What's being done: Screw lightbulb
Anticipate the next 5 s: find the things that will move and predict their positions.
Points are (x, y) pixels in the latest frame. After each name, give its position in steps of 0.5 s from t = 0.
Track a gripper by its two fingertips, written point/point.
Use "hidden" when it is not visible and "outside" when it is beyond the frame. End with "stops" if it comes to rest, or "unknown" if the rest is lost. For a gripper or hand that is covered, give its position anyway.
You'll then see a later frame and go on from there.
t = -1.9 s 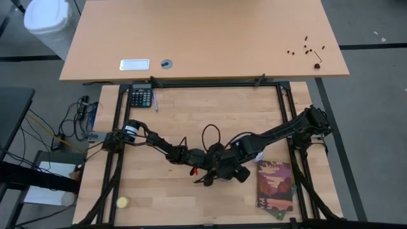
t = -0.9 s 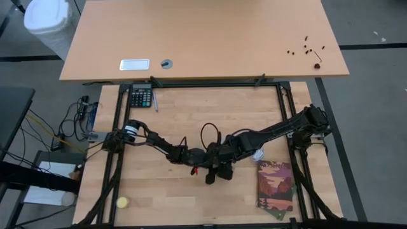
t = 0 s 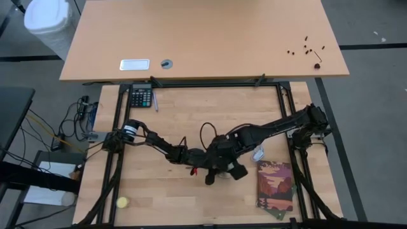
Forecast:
robot's right gripper: (227, 172)/(218, 157) (234, 170)/(218, 162) (236, 167)/(220, 166) (233, 167)/(217, 164) (229, 166)/(219, 162) (230, 168)/(221, 161) (229, 173)/(223, 163) (224, 173)/(223, 162) (222, 171)/(224, 160) (222, 170)/(221, 155) (228, 169)/(221, 155)

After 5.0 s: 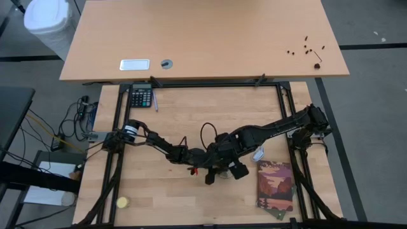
robot's right gripper: (229, 169)/(222, 155) (238, 163)/(231, 151) (240, 162)/(231, 149) (231, 168)/(220, 158) (231, 170)/(220, 160) (230, 171)/(219, 161) (228, 169)/(220, 161) (226, 170)/(221, 159) (222, 168)/(223, 157) (223, 172)/(220, 156) (231, 172)/(218, 161)

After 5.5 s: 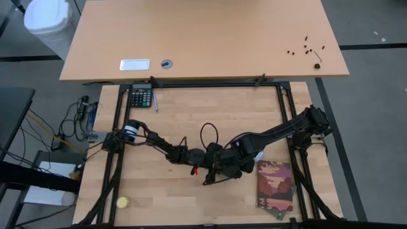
robot's right gripper: (233, 166)/(218, 159) (231, 165)/(219, 158) (229, 166)/(221, 158) (223, 170)/(223, 158) (223, 170)/(226, 158) (223, 169)/(223, 152) (230, 161)/(231, 143) (237, 172)/(238, 155) (232, 172)/(231, 156) (228, 178)/(227, 162) (234, 185)/(233, 168)

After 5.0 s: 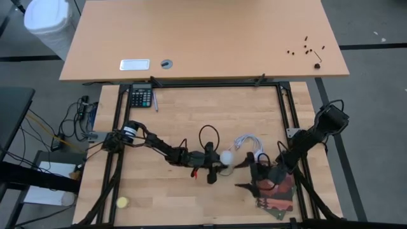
robot's right gripper: (234, 185)/(233, 168) (227, 174)/(228, 158) (234, 187)/(233, 170) (227, 174)/(228, 158) (233, 184)/(231, 168) (227, 174)/(227, 158) (234, 189)/(231, 173) (227, 173)/(228, 157) (224, 172)/(223, 157) (223, 170)/(221, 157) (222, 168)/(221, 157)

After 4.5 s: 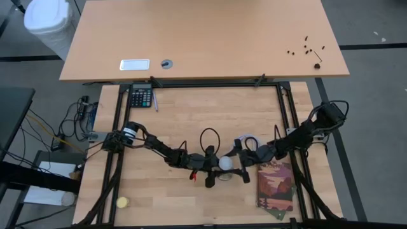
white lightbulb: (226, 163) (226, 163) (224, 158) (223, 151) (223, 147) (222, 155) (225, 161) (226, 163) hidden hidden hidden
round lamp socket base: (225, 172) (225, 171) (224, 168) (223, 162) (223, 159) (223, 164) (224, 169) (225, 171) (224, 173) stops
robot's left gripper: (226, 165)/(227, 173) (226, 164)/(227, 172) (226, 160)/(227, 167) (224, 153)/(227, 160) (222, 150)/(226, 156) (223, 154)/(226, 161) (225, 161)/(227, 169) (227, 164)/(227, 172) (227, 167)/(226, 175) stops
robot's right gripper: (223, 170)/(221, 157) (222, 168)/(221, 157) (222, 163)/(222, 152) (218, 156)/(221, 145) (218, 150)/(223, 140) (221, 163)/(223, 147) (234, 165)/(231, 148) (234, 167)/(225, 151) (231, 173)/(219, 159) (231, 175)/(218, 164) (231, 176)/(218, 168)

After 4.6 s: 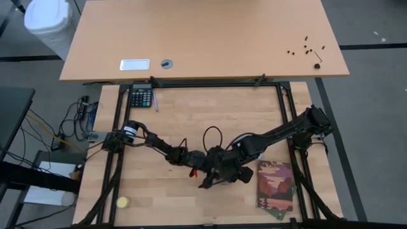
robot's right gripper: (230, 176)/(218, 166) (230, 175)/(218, 168) (229, 175)/(220, 169) (228, 176)/(222, 167) (225, 172)/(226, 161) (226, 173)/(224, 160) (231, 174)/(218, 162) (229, 172)/(217, 162) (228, 171)/(219, 163) (226, 172)/(222, 161) (223, 172)/(226, 159)

